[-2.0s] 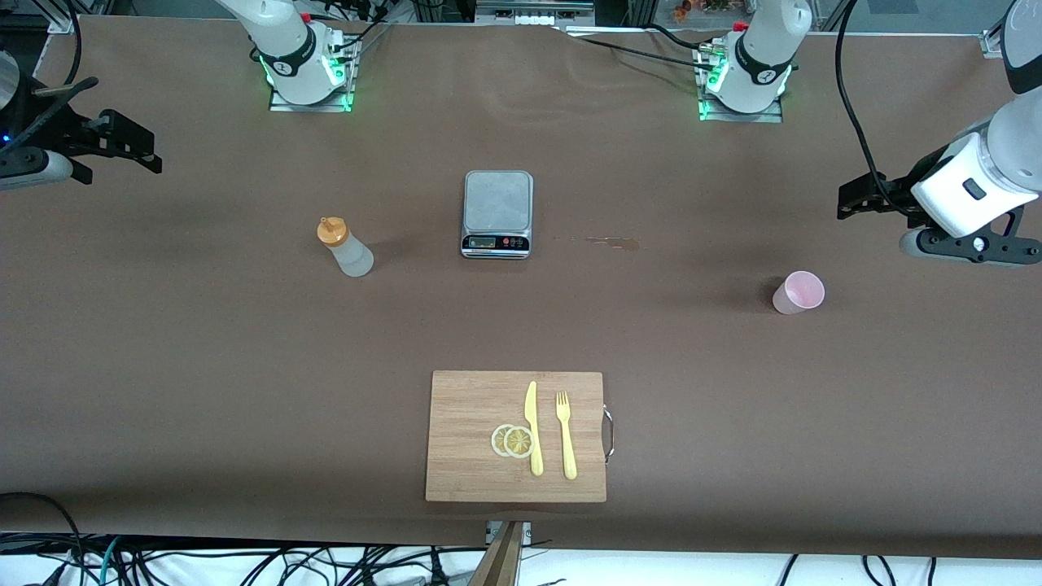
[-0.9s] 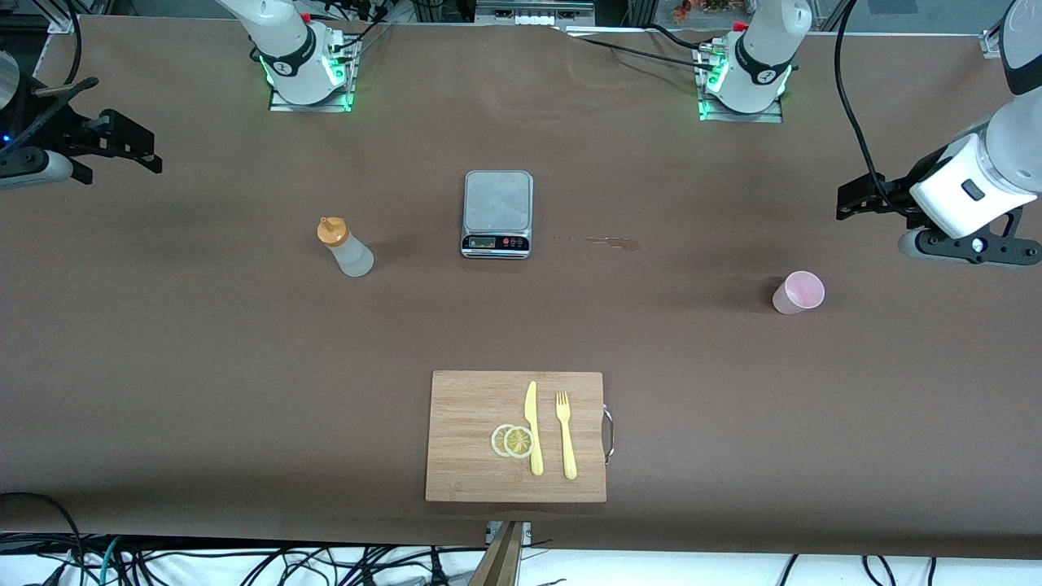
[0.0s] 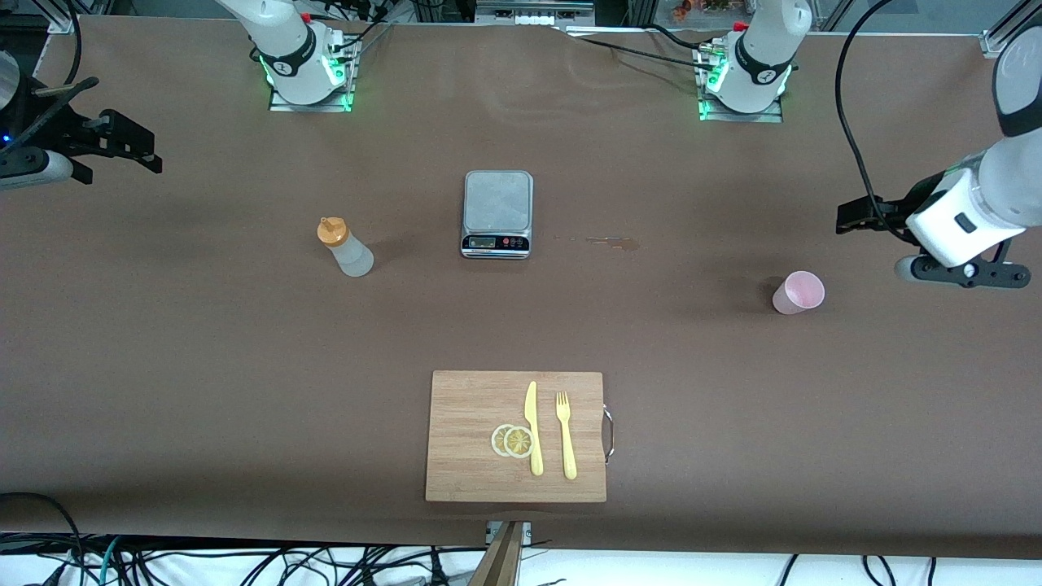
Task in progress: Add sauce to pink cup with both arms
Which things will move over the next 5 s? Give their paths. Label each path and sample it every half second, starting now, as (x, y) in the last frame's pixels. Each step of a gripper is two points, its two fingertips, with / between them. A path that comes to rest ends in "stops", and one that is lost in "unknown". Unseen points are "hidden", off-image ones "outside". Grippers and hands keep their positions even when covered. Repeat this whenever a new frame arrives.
pink cup: (798, 293) (798, 293) (798, 293) (798, 293) (797, 292) (791, 288) (747, 288) (651, 269) hidden hidden hidden
robot's left gripper: (841, 226)/(902, 232) (825, 260)/(881, 267) (815, 286)/(864, 294) (804, 285)/(847, 292) (802, 283)/(834, 287) (813, 286)/(814, 287) (772, 291)/(774, 292) (634, 246)/(636, 246) (548, 195)/(550, 195) (514, 183)/(516, 183) (512, 187)/(517, 187)
robot's right gripper: (92, 178)/(157, 168) (92, 178)/(157, 168) (92, 178)/(156, 168) (92, 177)/(157, 167) (92, 177)/(157, 167) (96, 181)/(160, 171) (121, 148)/(179, 133) (117, 142)/(166, 98) (177, 198)/(203, 143) (215, 231)/(219, 176) (248, 256)/(242, 206)

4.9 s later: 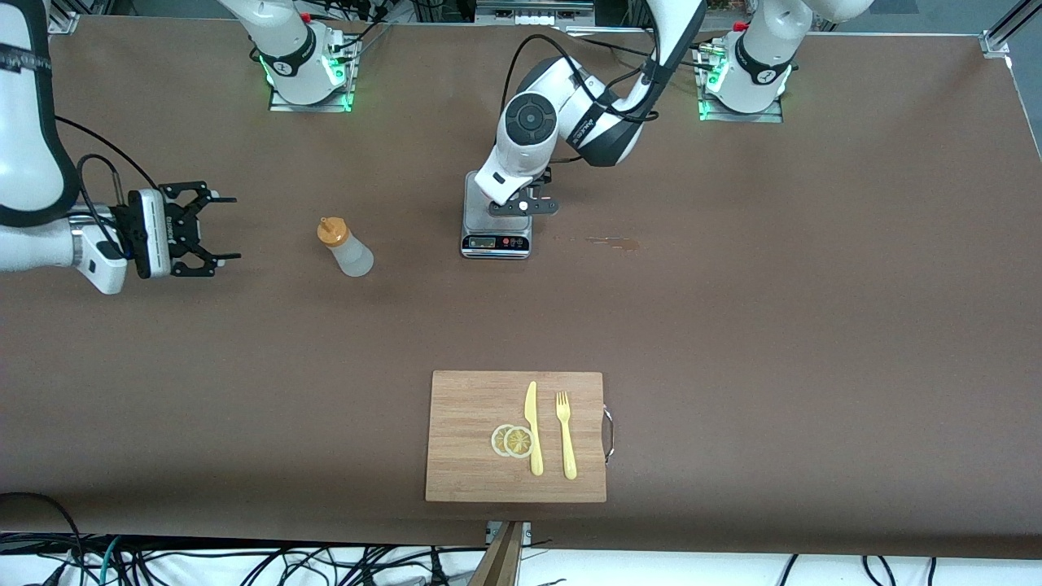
sauce bottle with orange cap: (345, 247) (345, 247) (345, 247) (350, 247) (354, 248) (356, 248) (358, 249) (353, 255) (352, 252) (376, 227) (397, 199)
robot's left gripper: (514, 185)/(515, 185) (501, 196)/(531, 195) (565, 220)/(616, 221) (731, 256)/(784, 257) (846, 224)/(906, 233) (869, 206)/(932, 217) stops
robot's right gripper: (238, 253)/(234, 202) (285, 261)/(275, 217) (316, 250)/(309, 210) (336, 252)/(331, 212) (346, 256)/(342, 216) (370, 260)/(367, 220) (375, 259)/(372, 222) (378, 262)/(378, 247) (383, 258)/(382, 248) (405, 234)/(405, 224) (420, 211)/(421, 201)

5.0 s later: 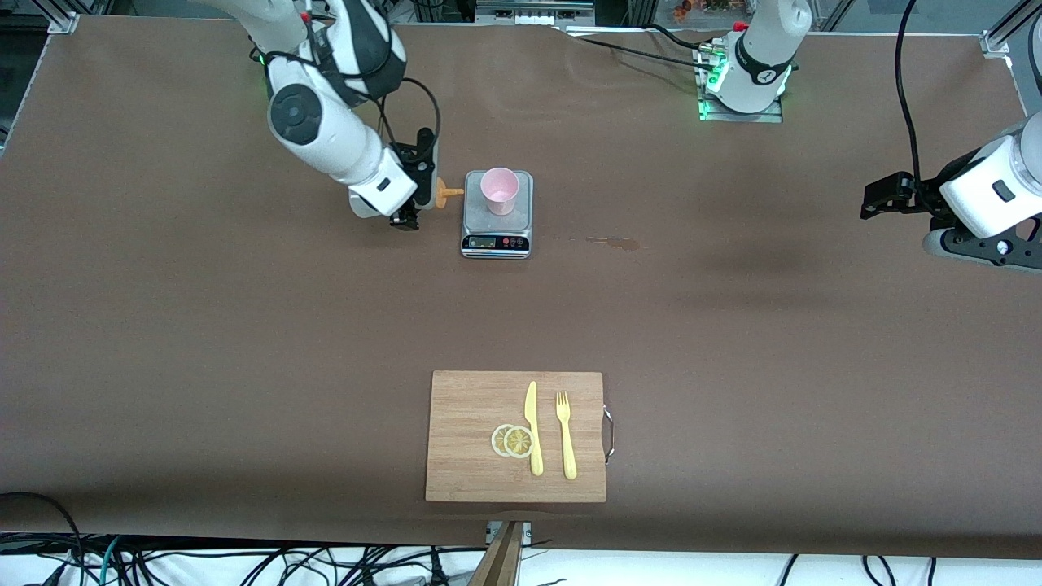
sauce bottle with orange cap: (399, 197) (407, 185) (417, 174) (426, 169) (427, 168) (429, 167) (405, 178) (361, 200) (317, 221) (288, 236) (268, 248)
robot's right gripper: (421, 210)/(422, 200) (425, 202)/(427, 193) (434, 194)/(436, 185) (432, 190)/(434, 182) (434, 187)/(436, 178) (434, 187)/(436, 179) (424, 186)/(425, 177) (382, 201)/(383, 190) (343, 226)/(342, 215) (316, 244)/(314, 233) (298, 243)/(295, 233)

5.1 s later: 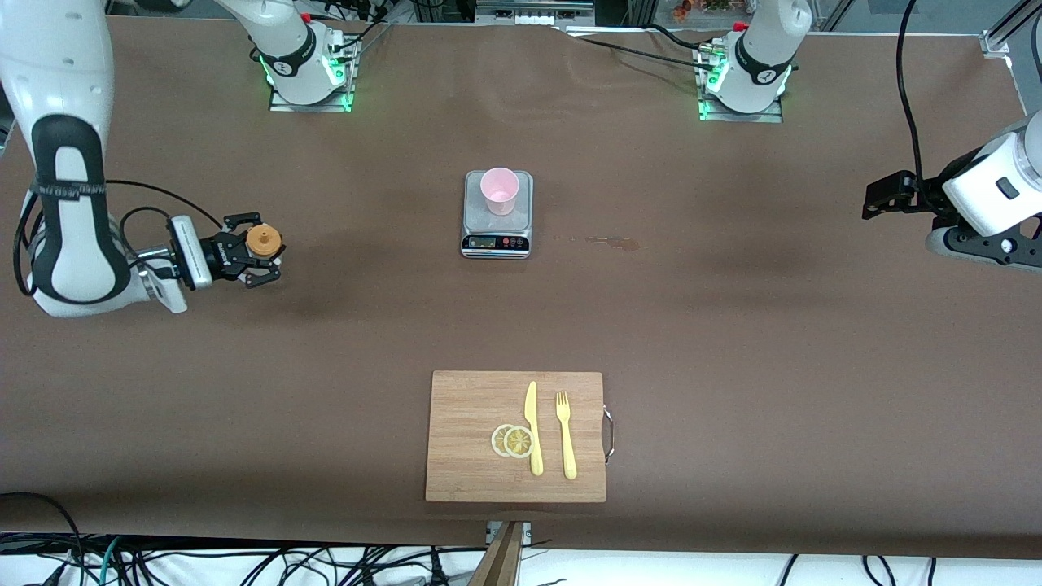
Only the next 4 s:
sauce bottle with orange cap: (264, 251) (259, 264) (268, 263) (254, 261) (240, 258) stops
robot's right gripper: (292, 245)/(289, 235) (284, 256)/(281, 247) (286, 267)/(273, 236) (261, 276)/(243, 236) (227, 273)/(207, 232) (174, 275)/(155, 229) (102, 260)/(104, 201) (77, 198)/(119, 147) (76, 173)/(147, 147)

